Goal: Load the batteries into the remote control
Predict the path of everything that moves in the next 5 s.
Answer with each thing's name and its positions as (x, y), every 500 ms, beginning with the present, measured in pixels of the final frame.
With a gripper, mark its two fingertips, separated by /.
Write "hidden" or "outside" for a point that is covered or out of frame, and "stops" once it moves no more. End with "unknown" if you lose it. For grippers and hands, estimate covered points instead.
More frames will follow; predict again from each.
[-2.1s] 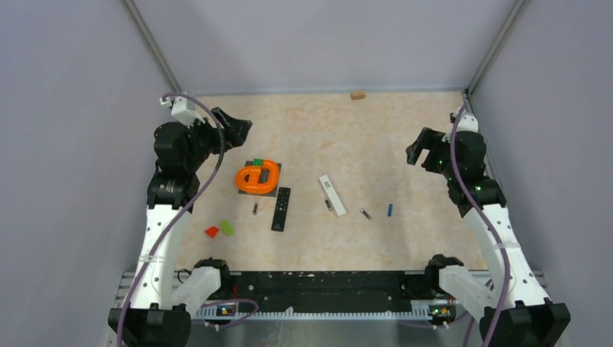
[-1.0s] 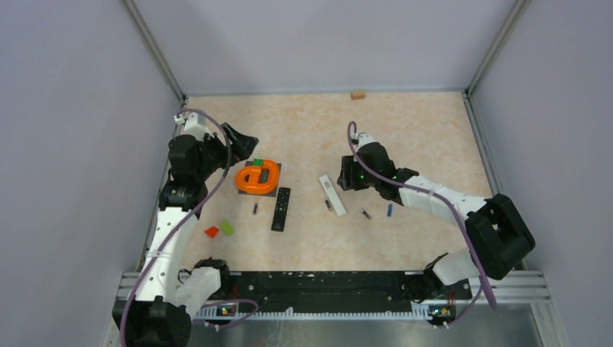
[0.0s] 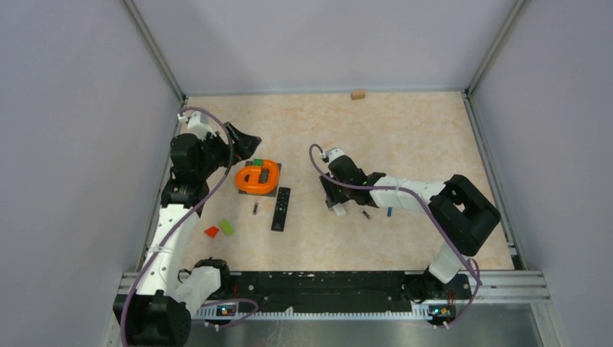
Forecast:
white remote control: (332, 195) (337, 185) (345, 162) (340, 166) (332, 178) (327, 182) (326, 181) (324, 180) (325, 179) (325, 158) (322, 144)
white battery cover: (332, 195) (337, 185) (345, 162) (340, 166) (332, 178) (327, 182) (326, 181) (324, 180) (325, 179) (326, 157) (323, 143)
robot's left gripper: (239, 146)/(259, 138) (248, 147)/(266, 141) (282, 145)/(297, 149) (314, 150)/(316, 161) (319, 161)/(316, 173) (317, 169)/(316, 175) (317, 170)/(314, 179) (317, 168)/(315, 178) (317, 166)/(316, 172) (315, 146)/(315, 154) (309, 131)/(310, 143)
robot's right gripper: (328, 197)/(339, 191) (331, 197)/(337, 194) (342, 166)/(348, 163) (340, 169)/(344, 165) (328, 186)/(330, 181) (326, 187)/(326, 182) (325, 184)/(325, 178) (323, 184)/(324, 179) (322, 186)/(323, 173) (328, 157)/(327, 162) (337, 138)/(327, 143)

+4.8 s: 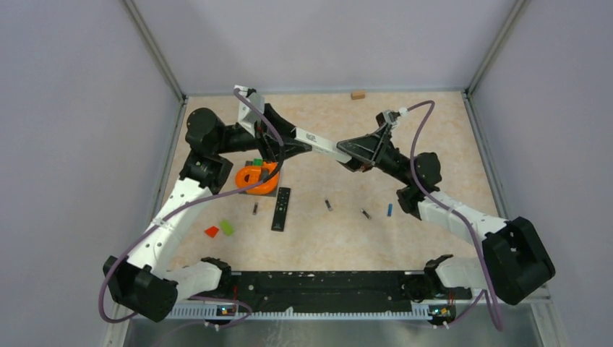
white remote control: (323, 145) (322, 141) (323, 140) (311, 130) (309, 129) (310, 138) (310, 140) (308, 138) (307, 137) (304, 141) (301, 145)
white battery cover: (324, 144) (322, 140) (324, 139) (313, 129) (311, 128) (312, 138) (311, 140) (310, 138) (316, 141) (335, 160) (355, 179)
robot's left gripper: (311, 135)/(311, 146) (308, 131)/(308, 143) (308, 128)/(309, 138) (298, 116)/(299, 126) (297, 117)/(299, 127) (299, 126)/(300, 136) (299, 127)/(300, 137) (297, 130)/(298, 140) (294, 128)/(296, 138) (291, 135)/(295, 142) (293, 136)/(296, 143)
robot's right gripper: (338, 142)/(328, 149) (337, 139)/(331, 142) (339, 140)/(333, 143) (340, 140)/(335, 146) (345, 139)/(338, 147) (335, 138)/(331, 144) (329, 146)/(328, 150) (329, 149)/(328, 151) (338, 140)/(338, 140) (358, 135)/(358, 135) (366, 178)/(366, 178)

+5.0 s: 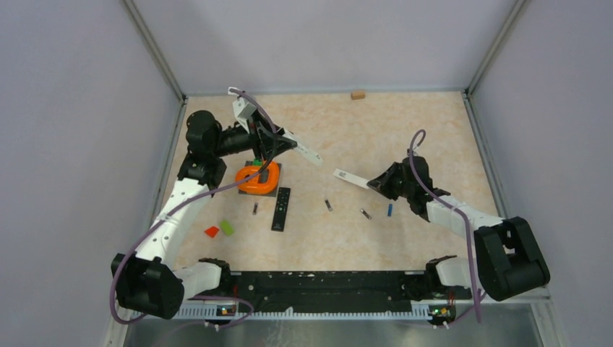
robot's left gripper: (294, 135)/(296, 142) (298, 132)/(299, 139) (301, 140)/(301, 146) (302, 141)/(301, 148) (301, 123)/(305, 136) (295, 134)/(304, 127) (302, 137)/(306, 133) (295, 136)/(298, 134) (291, 132)/(294, 132) (292, 134)/(294, 136) (294, 135)/(295, 139)
robot's right gripper: (369, 182)/(370, 183) (353, 161)/(368, 164) (324, 166)/(331, 147) (314, 175)/(315, 165) (307, 161)/(310, 156) (303, 159)/(310, 155) (302, 159)/(308, 155) (295, 163)/(313, 155) (330, 178)/(337, 176) (333, 191)/(343, 189) (334, 194)/(344, 192)

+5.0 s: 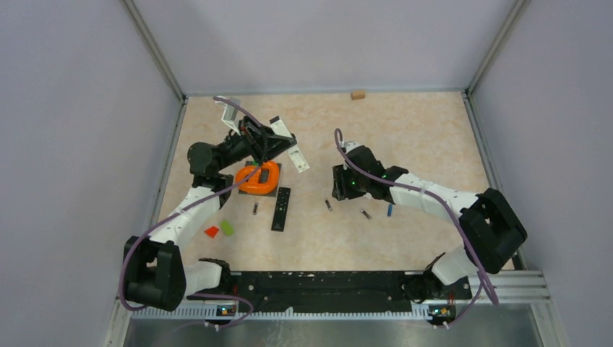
white remote control: (289, 144) (290, 144) (290, 144) (282, 139) (263, 133) (260, 135) (282, 146) (312, 161) (321, 165) stops
small black battery: (329, 205) (329, 205) (329, 205) (329, 205) (329, 205) (331, 204) (334, 197) (337, 188) (335, 186) (332, 183) (329, 180)
robot's left gripper: (294, 135)/(295, 139) (294, 136)/(296, 139) (294, 136)/(296, 139) (289, 131)/(291, 134) (262, 125)/(267, 125) (258, 128)/(263, 127) (285, 139)/(289, 138) (321, 159)/(323, 157) (326, 160)/(327, 158) stops
robot's right gripper: (333, 194)/(343, 192) (346, 197)/(358, 192) (358, 210)/(368, 205) (348, 207)/(359, 201) (327, 203)/(336, 200) (330, 203)/(332, 202) (340, 186)/(341, 186) (337, 181)/(338, 181) (332, 183)/(334, 183) (331, 179)/(332, 179) (327, 179)/(332, 178)

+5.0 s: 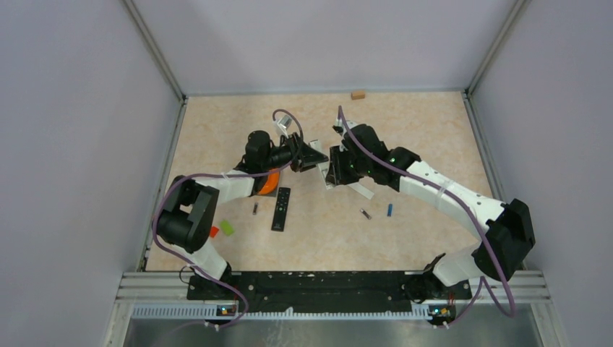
white remote control: (322, 164) (323, 164) (319, 156) (315, 152) (313, 150) stops
small black battery: (329, 179) (328, 177) (325, 170) (324, 162) (321, 156) stops
robot's left gripper: (326, 160)/(328, 158) (327, 161)/(329, 158) (324, 150)/(324, 147) (320, 148)/(319, 142) (316, 145)/(315, 139) stops
robot's right gripper: (327, 179)/(332, 177) (319, 173)/(338, 170) (322, 162)/(339, 160) (329, 155)/(341, 158) (328, 153)/(336, 159) (326, 154)/(330, 158) stops

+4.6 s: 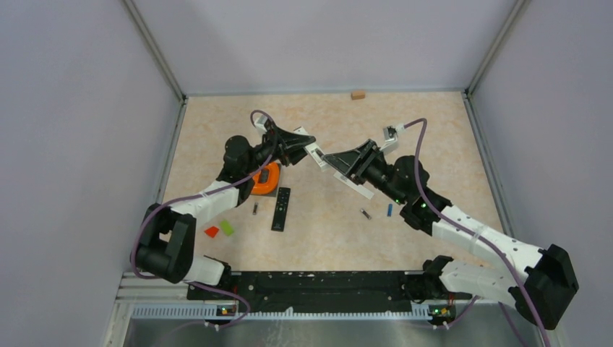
white remote control: (312, 148) (312, 147) (311, 146) (308, 149) (299, 151) (295, 151) stops
small black battery: (320, 155) (320, 155) (321, 154) (316, 160) (305, 164) stops
robot's left gripper: (316, 144)/(315, 138) (316, 141)/(315, 136) (316, 142)/(316, 136) (316, 140)/(317, 137) (301, 144)/(305, 145) (297, 145)/(301, 146) stops
robot's right gripper: (326, 156)/(330, 159) (325, 156)/(329, 159) (329, 156)/(331, 160) (333, 155)/(344, 163) (362, 154)/(382, 161) (388, 190)/(397, 193) (389, 205)/(395, 206) (370, 198)/(383, 198) (357, 208)/(366, 205) (360, 211)/(368, 208) (365, 205)/(367, 204)

